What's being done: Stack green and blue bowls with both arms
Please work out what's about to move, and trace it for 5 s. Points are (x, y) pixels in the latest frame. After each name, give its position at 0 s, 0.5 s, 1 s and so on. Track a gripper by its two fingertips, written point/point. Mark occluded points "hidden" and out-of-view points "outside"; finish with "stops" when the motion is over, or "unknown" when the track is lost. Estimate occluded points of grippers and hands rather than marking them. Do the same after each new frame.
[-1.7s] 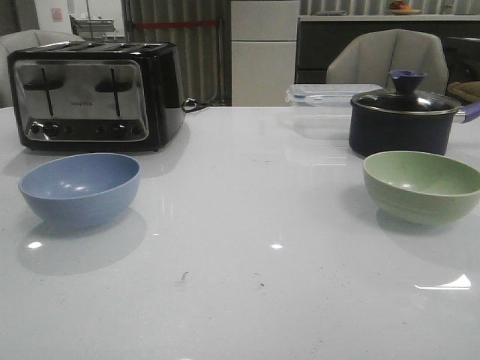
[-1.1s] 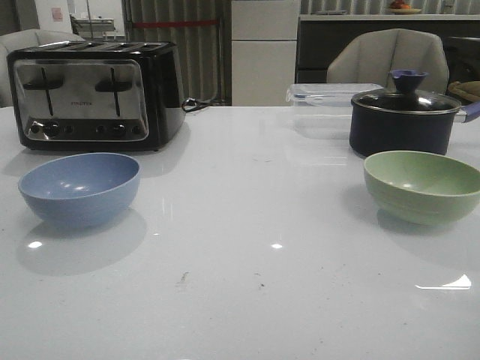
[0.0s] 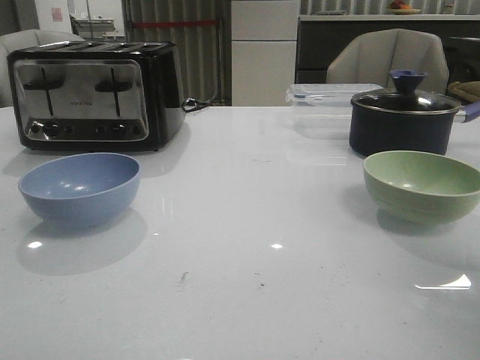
green bowl: (423, 187) (423, 187) (423, 187) (343, 183) (274, 185) (248, 216) (238, 229) stops
robot's left gripper: outside outside outside outside outside outside outside outside outside outside outside/(33, 174)
robot's right gripper: outside outside (445, 189)/outside (447, 169)/(463, 170) (302, 179)/(317, 178) (281, 221)/(296, 219) (290, 141)/(324, 137) (407, 105)/(446, 96) outside stops

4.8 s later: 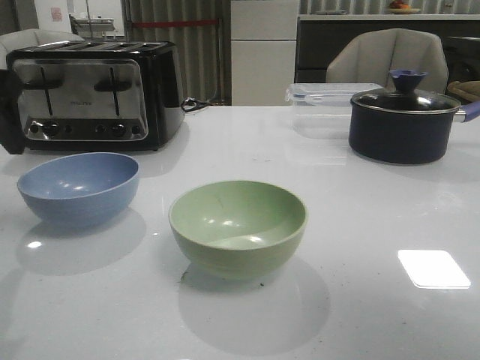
blue bowl: (79, 190) (78, 188) (74, 183) (171, 170) (232, 169) (235, 190) (238, 206) stops
robot's left gripper: outside/(11, 155) (21, 195)/(56, 195) (31, 181)/(41, 181) (126, 107)/(135, 107) (203, 164)/(212, 166) (203, 180)/(212, 183) (187, 171)/(221, 179) (117, 57)/(157, 63) outside outside outside

